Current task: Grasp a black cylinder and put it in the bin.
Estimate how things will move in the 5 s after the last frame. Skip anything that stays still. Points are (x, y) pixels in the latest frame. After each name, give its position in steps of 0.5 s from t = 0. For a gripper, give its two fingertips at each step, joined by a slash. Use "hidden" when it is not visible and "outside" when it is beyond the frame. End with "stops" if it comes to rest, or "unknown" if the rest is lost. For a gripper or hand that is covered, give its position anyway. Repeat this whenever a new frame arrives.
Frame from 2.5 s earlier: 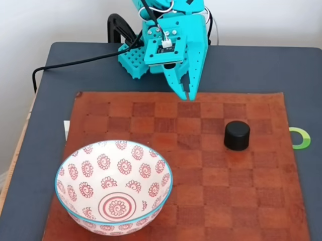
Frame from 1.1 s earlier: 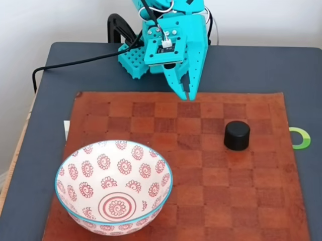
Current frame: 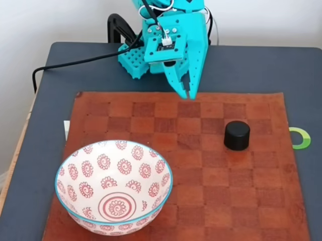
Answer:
black cylinder: (237, 136) (237, 136) (237, 136) (237, 136) (237, 136) (237, 136) (237, 134) (237, 133) (237, 133) (236, 133) (239, 129)
gripper: (192, 97)/(192, 97) (200, 77)/(200, 77) (206, 69)/(206, 69) (233, 87)/(230, 88) (260, 110)/(236, 113) (268, 125)/(242, 129) (263, 128)/(238, 131) (257, 132)/(232, 136) (252, 126)/(227, 129) (250, 127)/(227, 130) (250, 127)/(233, 129)

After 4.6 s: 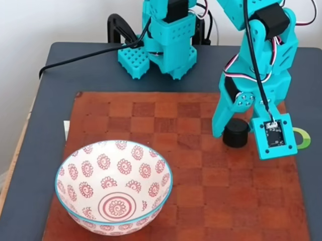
black cylinder: (235, 133) (239, 128) (241, 123) (232, 119) (188, 136) (134, 159) (120, 181) (115, 202) stops
gripper: (250, 127)/(226, 130) (250, 127)/(233, 129) (256, 116)/(238, 118) (255, 115)/(234, 118) (191, 124)/(169, 126) (147, 157)/(125, 157) (148, 173)/(118, 174) (149, 159)/(145, 159) (158, 100)/(158, 100) (181, 59)/(181, 59) (200, 49)/(200, 49)

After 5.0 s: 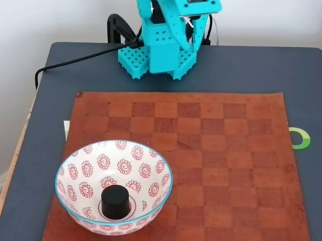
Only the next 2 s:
gripper: (200, 49)/(200, 49) (228, 58)/(228, 58) (244, 82)/(244, 82) (242, 99)/(242, 99) (237, 105)/(237, 105)

